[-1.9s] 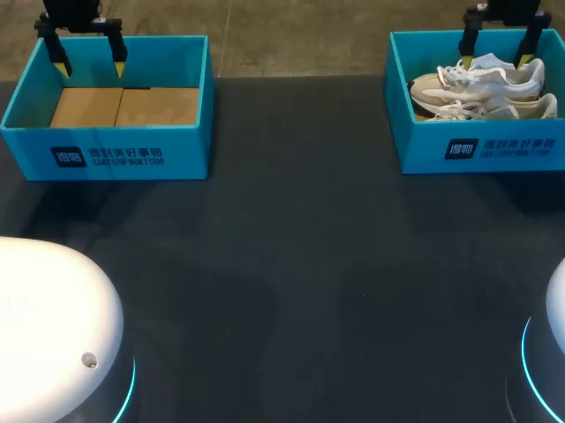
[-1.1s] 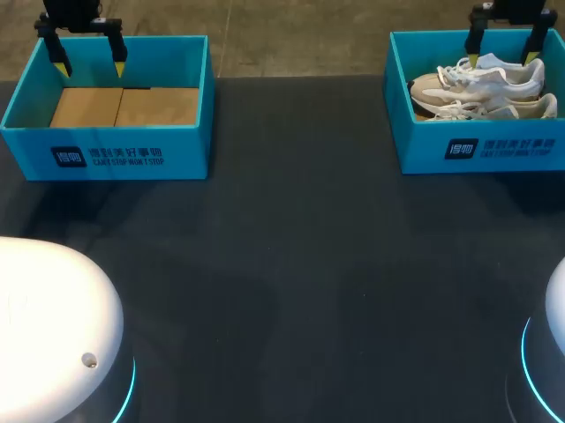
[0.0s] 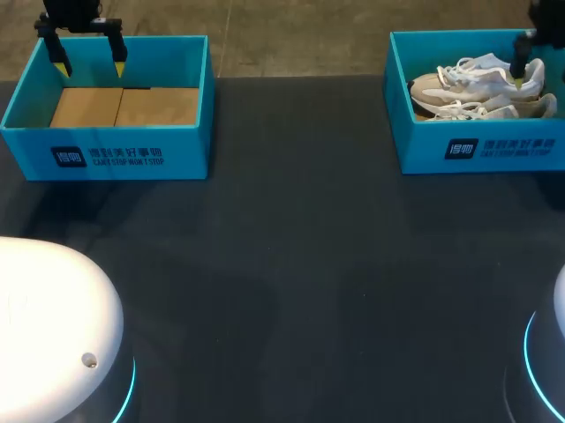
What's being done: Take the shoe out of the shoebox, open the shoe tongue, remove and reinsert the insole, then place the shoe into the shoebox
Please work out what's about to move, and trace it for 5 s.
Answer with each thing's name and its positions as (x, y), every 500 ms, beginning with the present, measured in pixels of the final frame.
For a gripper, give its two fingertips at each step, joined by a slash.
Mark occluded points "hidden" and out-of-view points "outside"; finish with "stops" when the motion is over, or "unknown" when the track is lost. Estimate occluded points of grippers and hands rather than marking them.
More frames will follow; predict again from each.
white sneaker: (486, 122) (486, 122) (486, 122) (486, 122) (486, 122) (486, 122) (486, 121) (487, 118) (489, 107) (494, 90) (504, 72)
robot's right gripper: (520, 88)/(563, 82) (531, 96)/outside (537, 103)/outside (538, 110)/outside (535, 117)/(563, 113) (534, 125)/(563, 121) (537, 131)/(558, 129) (544, 130)/(551, 129) (552, 108)/(559, 108) outside outside

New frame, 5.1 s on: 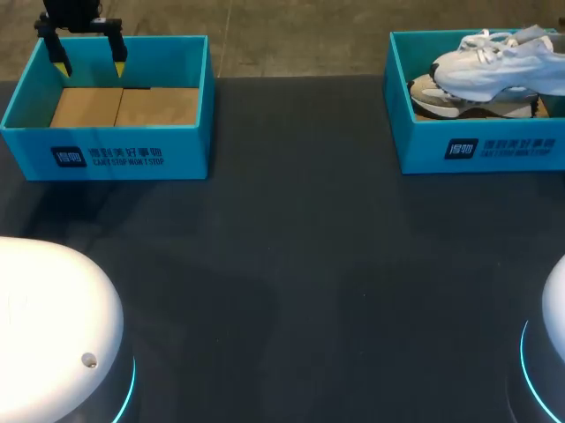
white sneaker: (506, 68) (501, 57) (474, 86) (468, 108) (450, 136) (413, 182) (375, 229) (349, 258) (331, 270) (320, 277) (313, 285)
robot's right gripper: outside outside (560, 90)/outside (555, 112)/outside (537, 134)/(547, 134) (496, 183)/(506, 183) (458, 232)/(468, 233) (431, 259)/(440, 259) (412, 274)/(420, 274) (400, 282)/(408, 282) (394, 284)/(402, 285)

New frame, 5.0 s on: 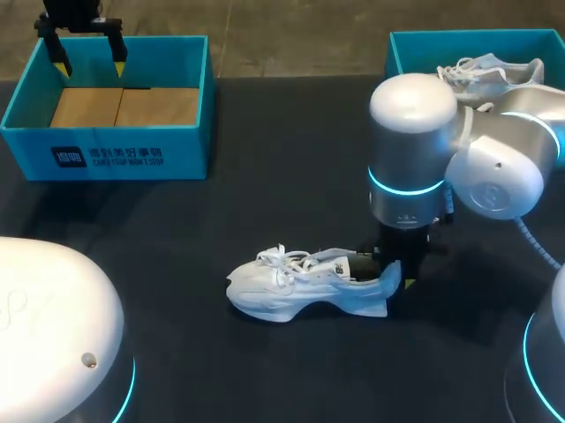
robot's right gripper: (394, 284)/(402, 285) (374, 276)/(412, 278) (384, 249)/(434, 250) (407, 228)/(452, 223) (419, 226)/(455, 218) (447, 213)/(470, 198) (461, 221)/(473, 200) (470, 241)/(478, 203) (469, 257)/(473, 216) (476, 287)/(472, 242) (466, 296)/(463, 253)

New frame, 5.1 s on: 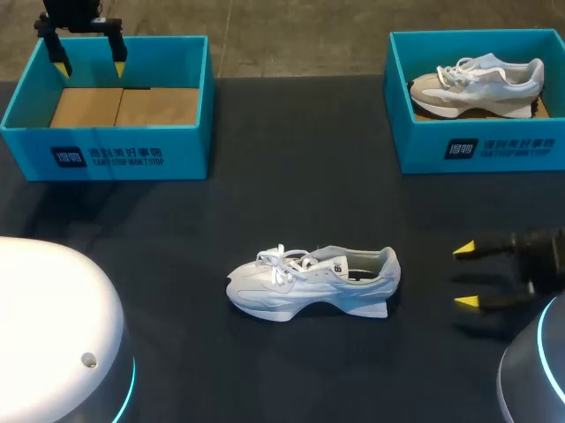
robot's right gripper: (456, 301)/(455, 259) (433, 306)/(434, 265) (411, 302)/(412, 263) (397, 301)/(397, 261) (385, 304)/(384, 264) (379, 303)/(378, 263) (376, 303)/(375, 263) (370, 303)/(368, 263) (366, 303)/(363, 263) (360, 303)/(357, 262) (358, 304)/(356, 263)

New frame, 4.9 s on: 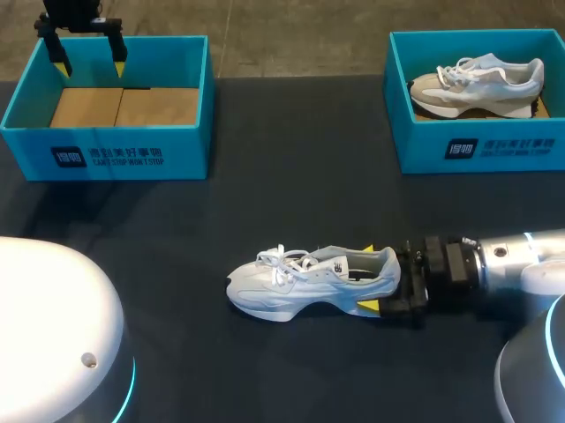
robot's left gripper: (72, 73)/(118, 73) (72, 73)/(118, 73) (72, 74)/(118, 73) (99, 75)/(148, 67) (156, 101)/(205, 97) (174, 109)/(224, 107) (192, 137)/(243, 133) (227, 187)/(281, 184) (268, 214)/(321, 214) (274, 217)/(328, 218) (299, 242)/(351, 247)

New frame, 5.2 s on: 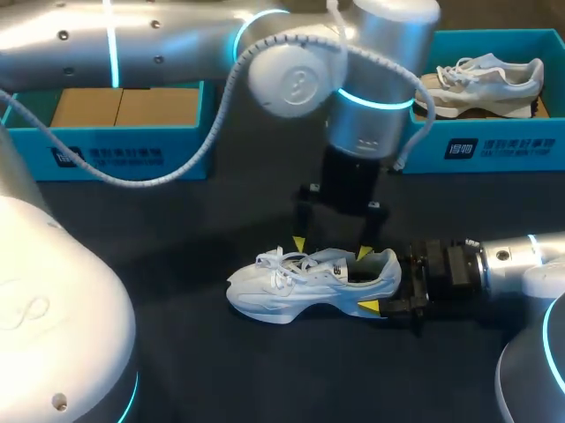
robot's left gripper: (303, 248)/(354, 255) (304, 260)/(352, 268) (300, 262)/(342, 270) (300, 262)/(329, 266) (295, 263)/(322, 266) (304, 269)/(324, 272) (301, 264)/(303, 264) (280, 261)/(282, 261) (251, 261)/(254, 261) (246, 275)/(251, 273) (225, 270)/(254, 261)

